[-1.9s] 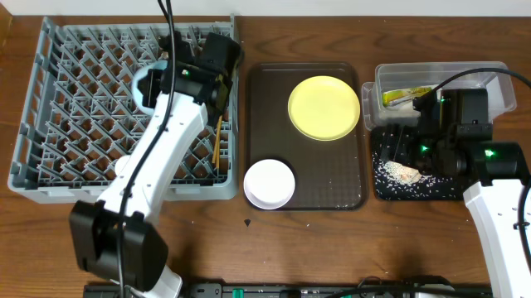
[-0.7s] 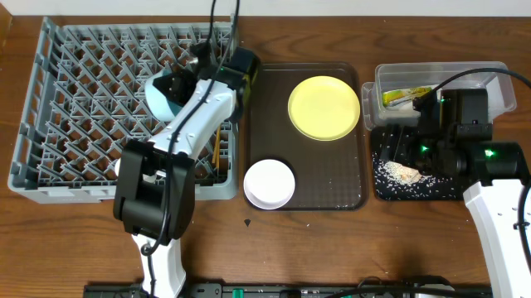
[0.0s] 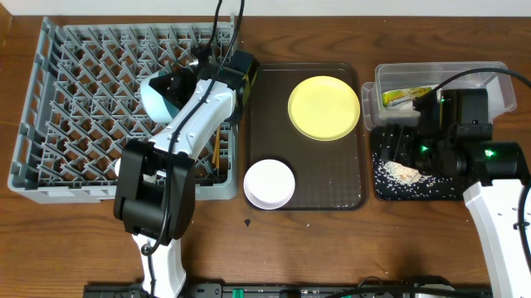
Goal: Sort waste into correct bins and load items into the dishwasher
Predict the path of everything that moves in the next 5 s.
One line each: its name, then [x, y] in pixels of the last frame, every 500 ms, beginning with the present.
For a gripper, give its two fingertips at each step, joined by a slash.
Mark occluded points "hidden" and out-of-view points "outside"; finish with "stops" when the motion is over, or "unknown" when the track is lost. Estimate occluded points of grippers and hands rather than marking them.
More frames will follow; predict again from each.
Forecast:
light blue bowl: [160, 98] [167, 100] [193, 113] stops
pale pink bowl: [269, 184] [269, 184] [269, 184] [269, 184] [293, 184] [299, 184] [289, 165] [254, 143] [185, 123] [116, 103] [129, 105]
robot's left gripper: [151, 82]/[152, 83] [159, 91]/[160, 91] [199, 103]/[214, 114] [258, 138]/[260, 139] [310, 189]/[312, 189] [266, 164]/[282, 165] [276, 185]/[277, 185] [180, 120]/[181, 120] [92, 94]/[93, 94] [100, 100]/[101, 101] [110, 97]/[120, 99]

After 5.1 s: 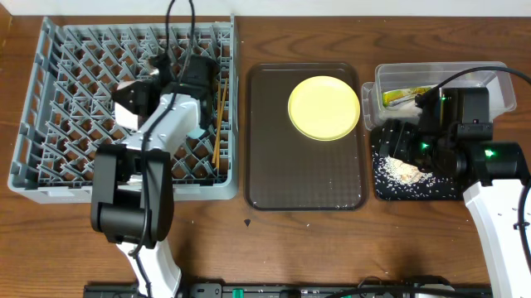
pale pink bowl: [130, 105] [140, 108] [145, 109] [150, 110] stops
yellow plate: [324, 108] [320, 109] [314, 111] [309, 113] [309, 115] [303, 130] [243, 132] hidden hidden hidden hidden
robot's left gripper: [114, 96]/[125, 99] [176, 92]/[201, 96] [234, 127]/[259, 131] [235, 128]/[261, 132] [235, 123]/[268, 127] [266, 129]/[297, 134] [234, 129]/[238, 130] [94, 100]/[99, 100] [102, 100]/[107, 101] [90, 96]/[130, 102] [122, 106]/[168, 105]
robot's right gripper: [373, 136]/[402, 146] [372, 138]/[401, 149] [339, 140]/[357, 148] [325, 144]/[326, 145] [360, 114]/[360, 114] [335, 122]/[335, 122] [332, 130]/[349, 125] [335, 128]/[354, 124] [336, 129]/[356, 126] [337, 129]/[358, 126] [340, 130]/[363, 130]

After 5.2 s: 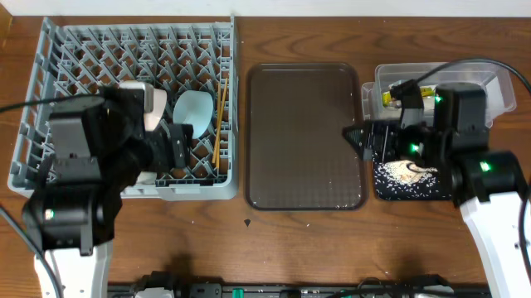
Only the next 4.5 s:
robot's left gripper: [146, 130]/[191, 130] [151, 132]/[195, 132] [151, 132]/[196, 132] [151, 132]/[196, 132] [151, 132]/[196, 132] [151, 132]/[196, 132] [155, 142]/[200, 150] [160, 164]/[202, 169] stops
robot's right gripper: [343, 132]/[374, 130] [342, 149]/[377, 148] [360, 124]/[404, 105] [362, 182]/[406, 161] [358, 184]/[401, 164] stops

